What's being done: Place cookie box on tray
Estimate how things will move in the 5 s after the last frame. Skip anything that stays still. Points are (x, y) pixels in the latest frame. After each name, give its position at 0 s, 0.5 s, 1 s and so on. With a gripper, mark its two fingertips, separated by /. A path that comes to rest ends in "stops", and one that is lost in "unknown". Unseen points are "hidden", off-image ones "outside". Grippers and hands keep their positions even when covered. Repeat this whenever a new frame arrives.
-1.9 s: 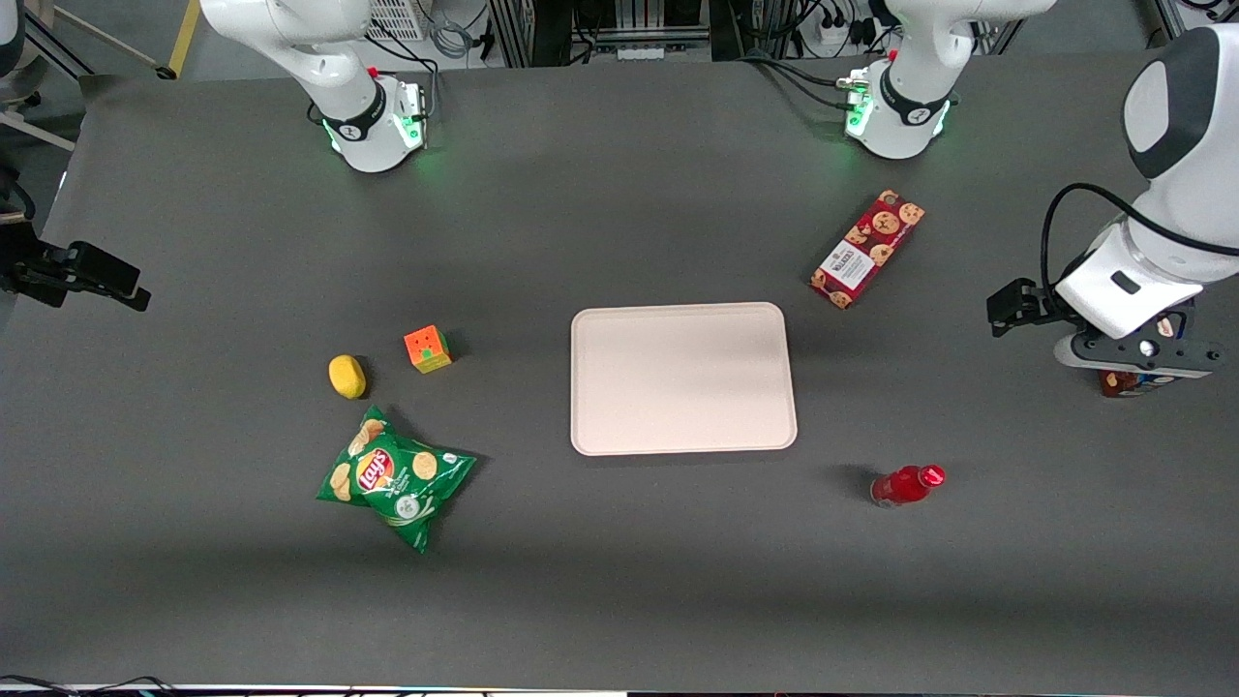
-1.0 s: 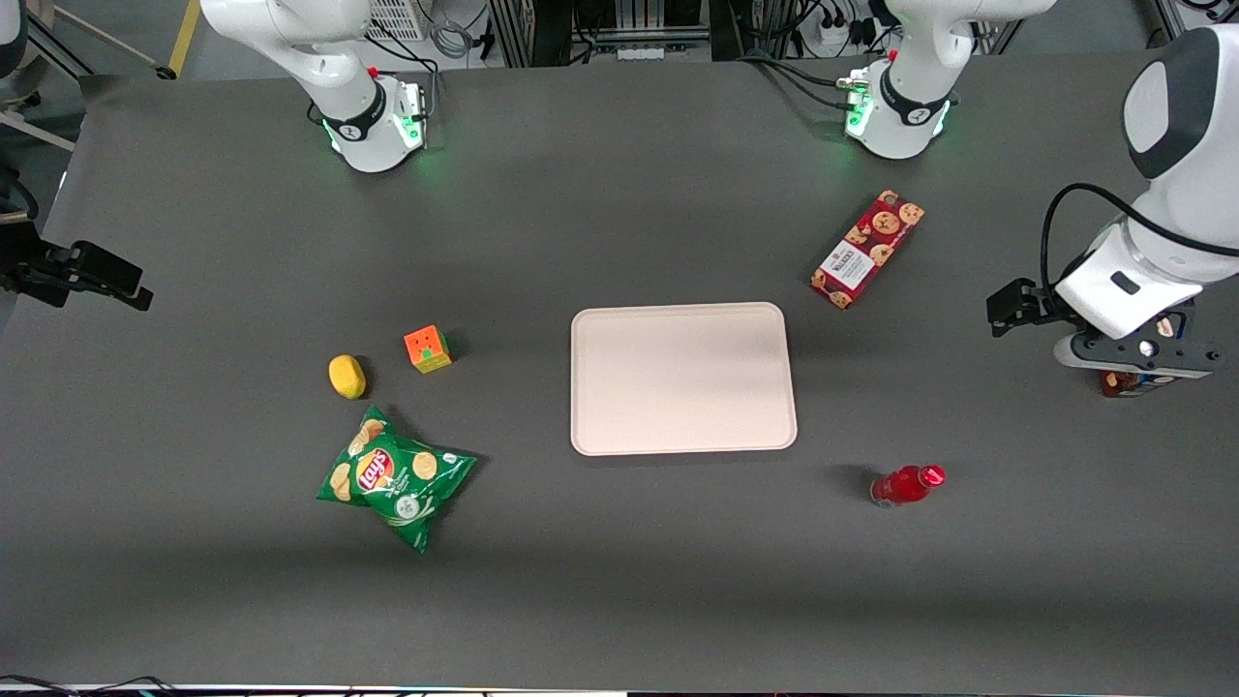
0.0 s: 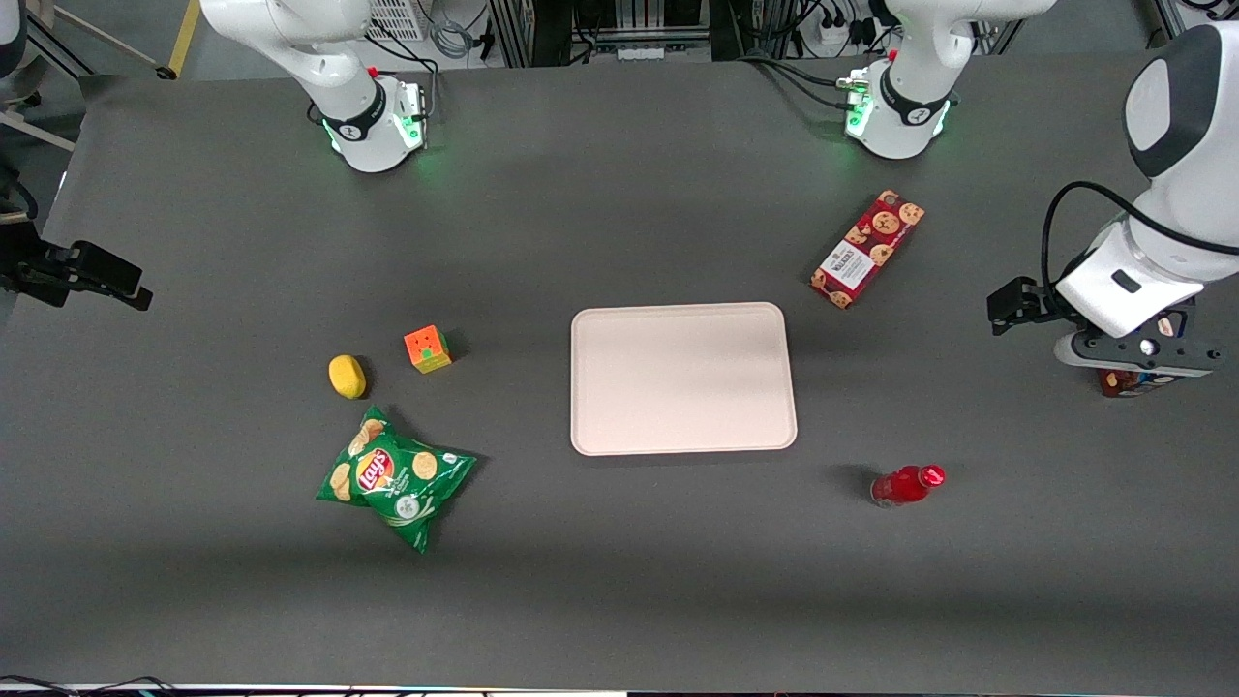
blue cookie box: (1134, 341) (1134, 341) (1134, 341) (1134, 341) (1134, 341) (1134, 341) (1134, 341) (1134, 342) (1139, 345) (1191, 335) hidden
right gripper: (1076, 345)/(1154, 352) (1154, 310)/(1227, 318) outside outside outside (1169, 333)/(1231, 335) (1142, 337)/(1201, 338) (1135, 339)/(1177, 339) (1149, 341)/(1175, 342) outside outside

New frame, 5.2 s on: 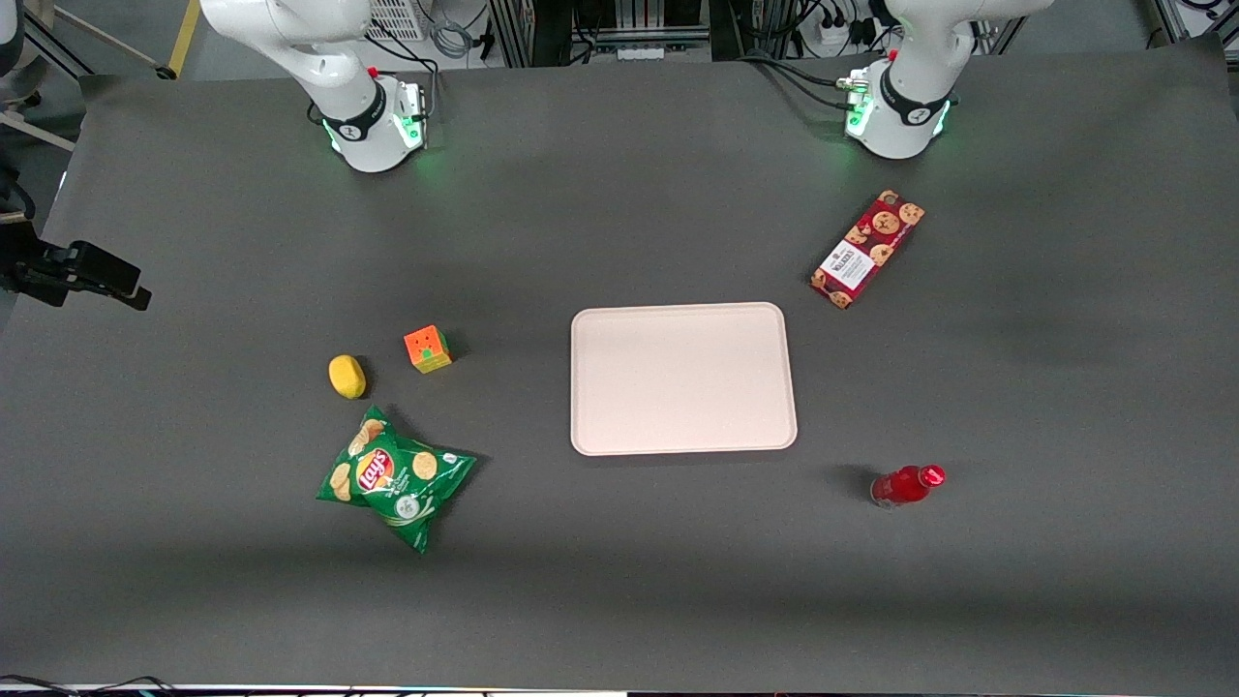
blue cookie box: hidden (1185, 288) (1029, 288) (850, 301) (779, 360) (755, 379) (771, 391) (771, 383) stops
right gripper: outside (1208, 283)/(1237, 283) (1050, 290)/(1085, 287) (856, 303)/(888, 297) (774, 358)/(803, 354) (741, 377)/(772, 373) (757, 393)/(788, 389) (756, 391)/(790, 387) (752, 391)/(799, 387) (749, 393)/(807, 387) (762, 365)/(828, 359)

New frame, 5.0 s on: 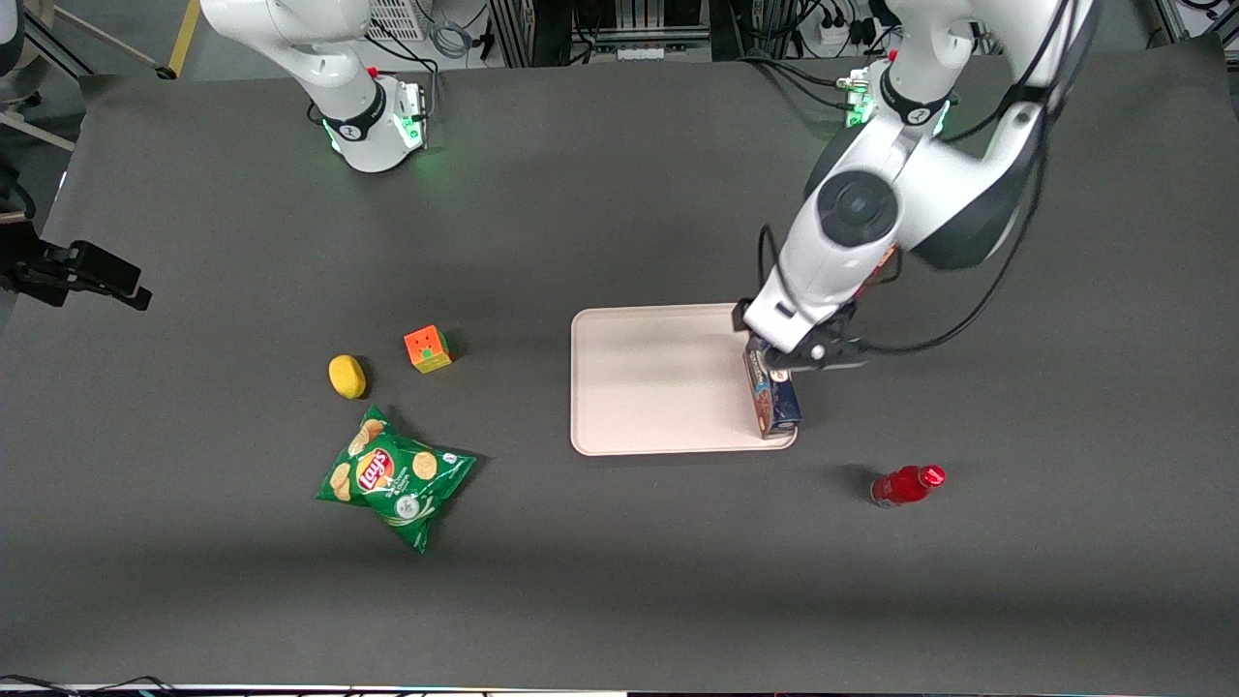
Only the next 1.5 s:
right gripper: (763, 364)/(829, 358) (948, 285)/(1043, 281) (1103, 292)/(1190, 290) (1103, 294)/(1191, 292)

